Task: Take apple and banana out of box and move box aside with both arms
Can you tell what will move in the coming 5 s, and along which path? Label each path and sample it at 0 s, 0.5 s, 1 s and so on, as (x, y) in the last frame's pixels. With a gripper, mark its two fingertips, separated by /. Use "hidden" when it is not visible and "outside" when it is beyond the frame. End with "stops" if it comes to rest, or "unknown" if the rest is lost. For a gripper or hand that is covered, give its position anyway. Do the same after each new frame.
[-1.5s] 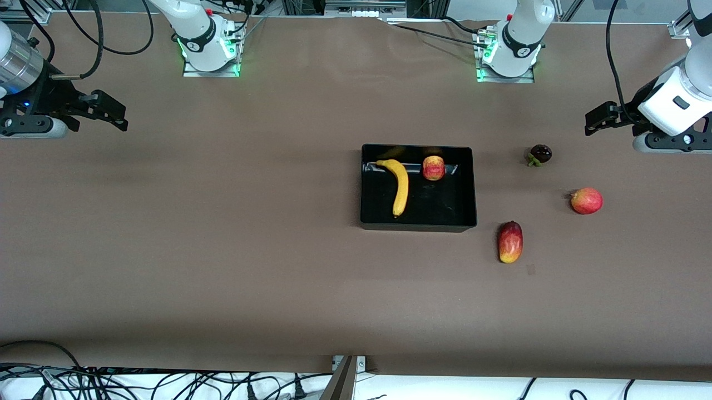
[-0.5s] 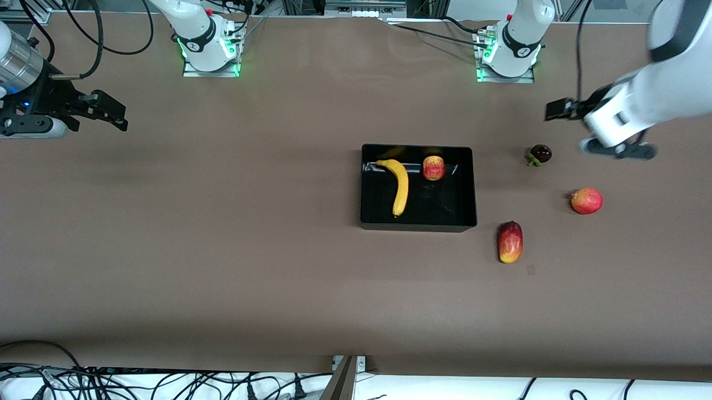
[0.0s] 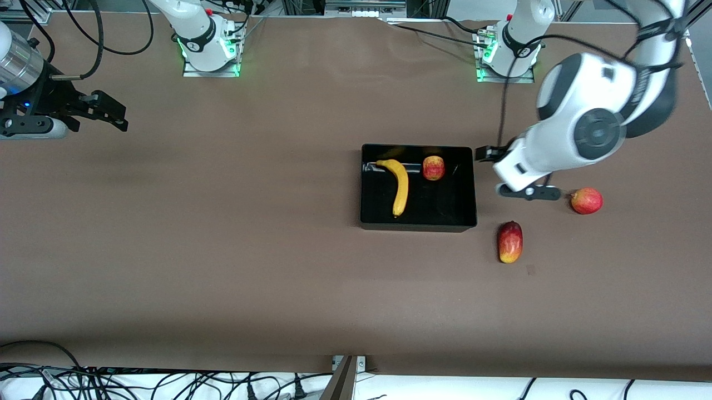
red-yellow apple: (434, 168) hidden hidden hidden hidden (526, 167) (521, 175) (511, 189) stops
robot's left gripper: (482, 158)/(517, 160) (428, 170)/(459, 170) (420, 166)/(448, 167) (420, 167)/(440, 168) (434, 168)/(456, 167) (503, 167)/(526, 169) (507, 167)/(527, 169) (504, 170)/(533, 172) (511, 175)/(541, 178) (465, 173)/(497, 176) (386, 179)/(416, 180)

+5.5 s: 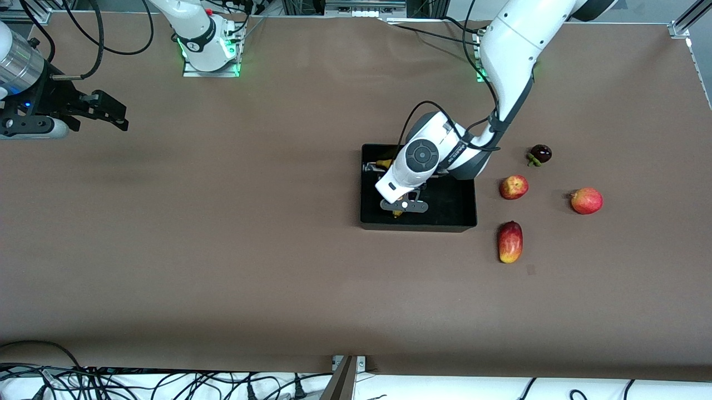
yellow banana: (398, 184) (396, 184) (416, 178) (506, 192) (552, 206) (553, 212) stops
black plastic box: (418, 188) (418, 188) (418, 188) (418, 188) (418, 188) (418, 188) (418, 188) (418, 188) (418, 188) (416, 186) (388, 191)
robot's left gripper: (383, 186)/(410, 187) (392, 186)/(402, 187) (414, 179)/(426, 179) (498, 193)/(510, 196) (563, 214)/(573, 219) (551, 215)/(568, 223) (581, 199)/(613, 212) (597, 160)/(640, 166) (607, 135)/(653, 137) (593, 134)/(636, 137) (592, 132)/(635, 134)
robot's right gripper: (80, 127)/(124, 127) (80, 127)/(124, 127) (80, 127)/(124, 127) (80, 127)/(124, 127) (80, 127)/(124, 127) (80, 127)/(124, 127) (164, 158)/(202, 150) (293, 183)/(326, 180) (337, 184)/(367, 180) (348, 192)/(361, 191) (346, 198)/(347, 198)

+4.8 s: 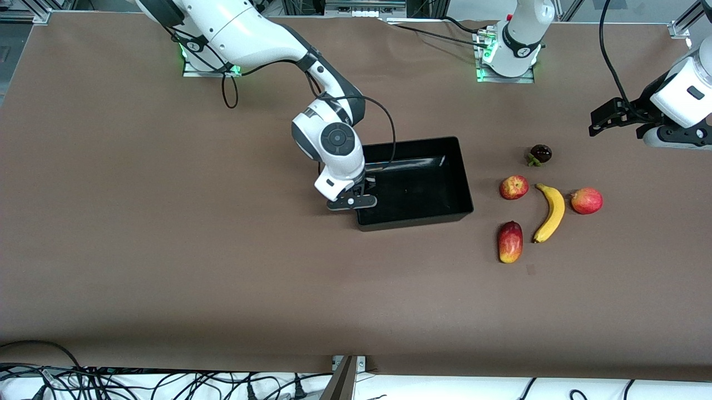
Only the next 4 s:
black plastic box: (412, 183) (351, 202) (264, 202) (216, 200) (207, 198) stops
robot's right gripper: (354, 193)/(355, 193) (301, 205)/(302, 205) (192, 210)/(193, 210) (164, 208)/(165, 208) (156, 203)/(159, 203) (132, 204)/(157, 202) (93, 171)/(130, 166) (73, 127)/(116, 122) (72, 132)/(115, 127)

